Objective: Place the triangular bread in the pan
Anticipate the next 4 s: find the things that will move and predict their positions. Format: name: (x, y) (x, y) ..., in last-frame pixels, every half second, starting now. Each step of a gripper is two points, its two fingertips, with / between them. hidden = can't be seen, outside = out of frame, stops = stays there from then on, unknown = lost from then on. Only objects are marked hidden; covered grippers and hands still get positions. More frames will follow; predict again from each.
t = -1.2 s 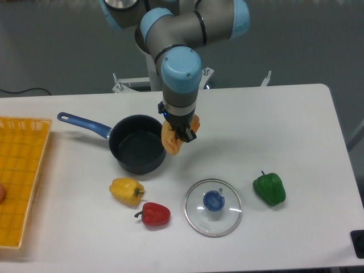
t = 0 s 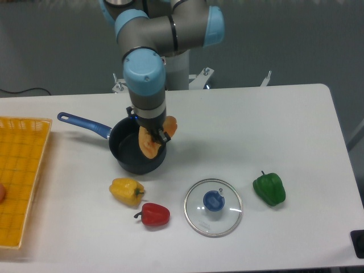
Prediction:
triangular bread: (156, 136) (141, 136) (136, 137) (137, 138) (136, 139) (137, 142) (143, 146) (144, 148) (145, 149)
gripper: (155, 138)/(154, 138) (137, 137)/(136, 136) (132, 142)/(131, 141) (135, 141)/(134, 140) (134, 143)/(133, 142) (131, 145)/(130, 143) (137, 152)/(126, 134) (137, 152)/(125, 134) (144, 161)/(127, 139)

